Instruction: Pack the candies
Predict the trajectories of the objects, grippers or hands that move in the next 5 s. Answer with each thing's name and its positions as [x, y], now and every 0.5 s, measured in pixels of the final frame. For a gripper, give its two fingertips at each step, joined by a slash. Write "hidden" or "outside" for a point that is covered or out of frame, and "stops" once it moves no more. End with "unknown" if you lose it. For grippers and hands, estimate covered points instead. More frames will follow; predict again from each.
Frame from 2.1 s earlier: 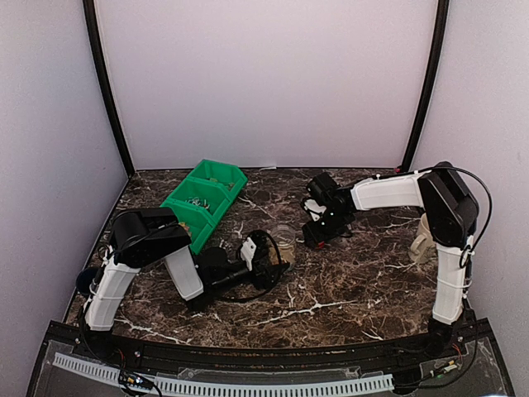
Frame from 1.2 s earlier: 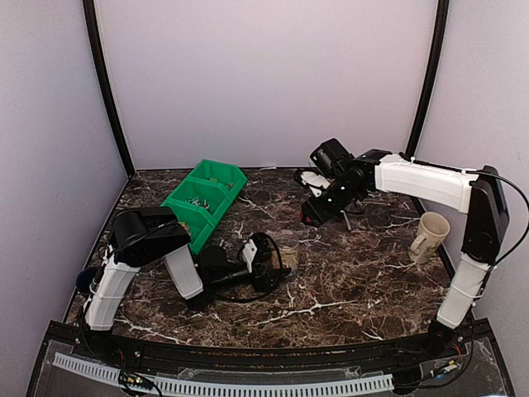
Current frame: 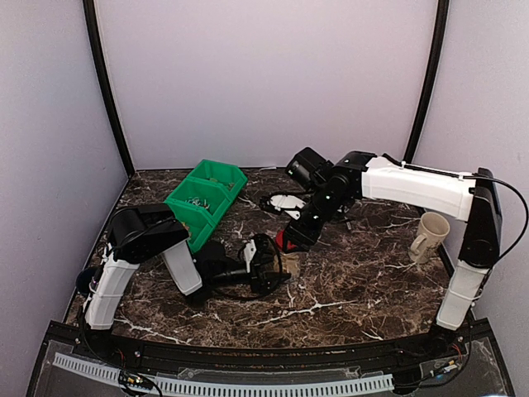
robot's right gripper: [285, 250]/[294, 233] [284, 251]/[292, 234] [288, 252]/[296, 234] [288, 254]/[296, 236] [286, 252]/[295, 235] [287, 253]/[296, 235] [287, 253]/[296, 236] [286, 253]/[296, 235] [286, 256]/[298, 235] [289, 260]/[301, 239] [292, 261]/[303, 241]

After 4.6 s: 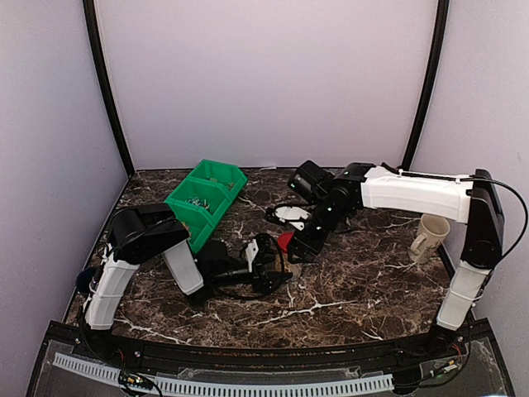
robot's right gripper: [291, 261]/[302, 241] [293, 262]/[304, 242] [292, 259]/[306, 231] [286, 210]/[301, 195] [275, 223]/[288, 211] [280, 240]/[293, 227] [279, 237]/[292, 225] [284, 239]/[295, 230] [293, 239]/[302, 232] [293, 234]/[301, 228] [293, 232]/[298, 229]

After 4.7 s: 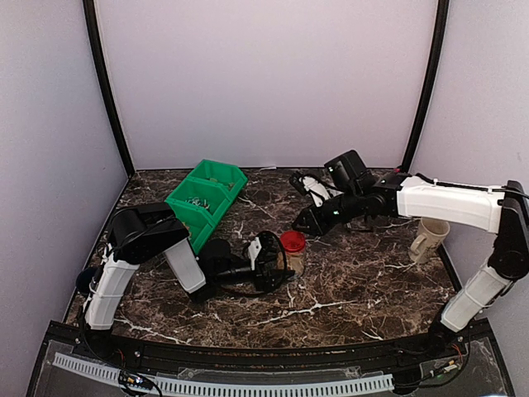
red jar lid: [292, 241] [292, 241] [293, 241] [294, 241] [295, 242] [295, 242] [294, 242] [291, 246] [290, 255] [291, 258] [291, 250]
clear jar of candies: [291, 258] [291, 258] [292, 258] [292, 258] [292, 259] [292, 259] [292, 259] [290, 263] [288, 272] [288, 274] [289, 267]
robot's left gripper: [284, 254]/[292, 272] [285, 254]/[292, 272] [286, 253]/[293, 271] [286, 254]/[293, 272] [286, 254]/[293, 272] [286, 254]/[293, 272] [286, 254]/[293, 272] [285, 258]/[289, 278] [287, 270]/[286, 291] [288, 271]/[286, 291] [287, 264]/[289, 284]
robot's right gripper: [293, 227]/[298, 223] [293, 232]/[298, 229] [287, 222]/[297, 214] [283, 238]/[294, 225] [282, 240]/[291, 230] [288, 243]/[297, 233] [294, 245]/[303, 234] [302, 246]/[315, 221] [291, 269]/[292, 239] [288, 273]/[287, 248] [288, 265]/[291, 245]

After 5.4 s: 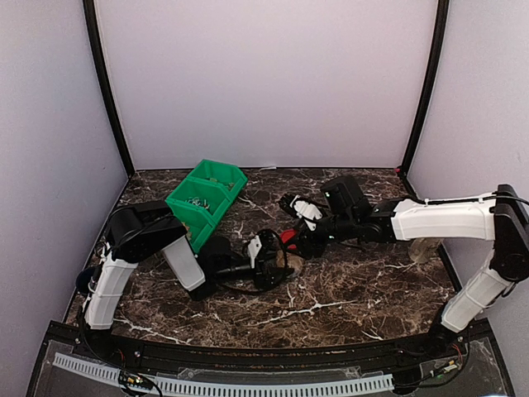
red jar lid: [290, 239] [288, 232] [288, 241] [290, 257] [290, 258] [291, 256] [291, 243] [287, 228] [288, 234] [289, 254] [291, 258]
clear jar of candies: [289, 257] [287, 250] [288, 259] [288, 274] [288, 275] [289, 274] [290, 262] [287, 247] [288, 251] [288, 271] [289, 275]
robot's left gripper: [283, 252]/[291, 270] [281, 247]/[291, 264] [283, 255]/[288, 274] [287, 270]/[286, 291] [288, 271]/[286, 292] [288, 270]/[286, 291] [285, 254]/[291, 273] [281, 245]/[290, 261] [282, 249]/[290, 267] [287, 268]/[286, 289] [288, 271]/[286, 292]
robot's right gripper: [283, 248]/[294, 231] [280, 242]/[302, 222] [300, 247]/[316, 216] [287, 275]/[288, 245] [289, 271]/[288, 243] [288, 270]/[288, 249] [286, 252]/[293, 234] [277, 238]/[296, 222] [293, 235]/[315, 208] [289, 268]/[293, 237] [286, 272]/[286, 243]

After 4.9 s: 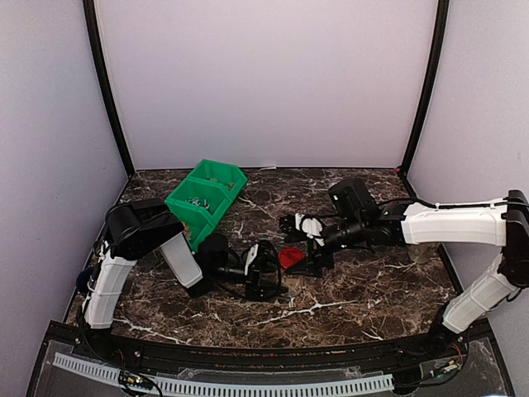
red jar lid: [291, 258] [292, 258] [292, 258] [292, 249] [292, 241] [291, 234] [291, 251] [292, 261] [293, 261] [294, 258] [295, 246]
clear jar of candies: [288, 275] [289, 275] [289, 275] [290, 267] [291, 259] [289, 253] [290, 267] [289, 277] [290, 277] [291, 275] [293, 264]
robot's left gripper: [288, 271]/[286, 292] [289, 272]/[286, 292] [289, 272]/[286, 292] [289, 270]/[287, 291] [287, 256]/[292, 276] [285, 249]/[293, 268] [287, 264]/[288, 285] [289, 272]/[286, 294] [290, 273]/[287, 294] [290, 272]/[287, 293] [288, 256]/[293, 276]
robot's right gripper: [286, 272]/[286, 242] [286, 271]/[286, 244] [285, 272]/[286, 246] [286, 271]/[286, 250] [286, 253]/[295, 236] [283, 240]/[306, 220] [299, 257]/[312, 224] [290, 277]/[292, 247] [289, 274]/[288, 247] [288, 272]/[288, 250] [287, 253]/[294, 234]

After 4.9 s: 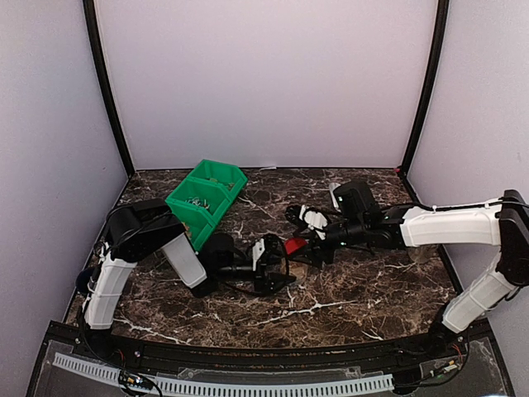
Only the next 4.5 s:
red jar lid: [295, 246] [294, 248] [293, 251] [292, 256] [293, 261] [293, 261] [293, 251] [290, 235] [288, 229] [290, 248]
clear jar of candies: [293, 264] [292, 266] [292, 268] [291, 273] [290, 278] [290, 277] [291, 268] [289, 254] [287, 248] [289, 265]
robot's left gripper: [289, 258]/[293, 278] [286, 247]/[295, 265] [287, 251]/[294, 271] [289, 270]/[288, 292] [290, 272]/[287, 294] [290, 272]/[288, 294] [289, 263]/[290, 284] [284, 250]/[292, 269] [282, 245]/[291, 264] [287, 261]/[290, 282]
robot's right gripper: [288, 258]/[293, 238] [277, 241]/[295, 223] [290, 243]/[307, 220] [299, 272]/[301, 240] [294, 276]/[292, 248] [292, 272]/[290, 249] [290, 262]/[291, 242] [283, 245]/[294, 228] [278, 236]/[300, 219] [297, 245]/[312, 217]

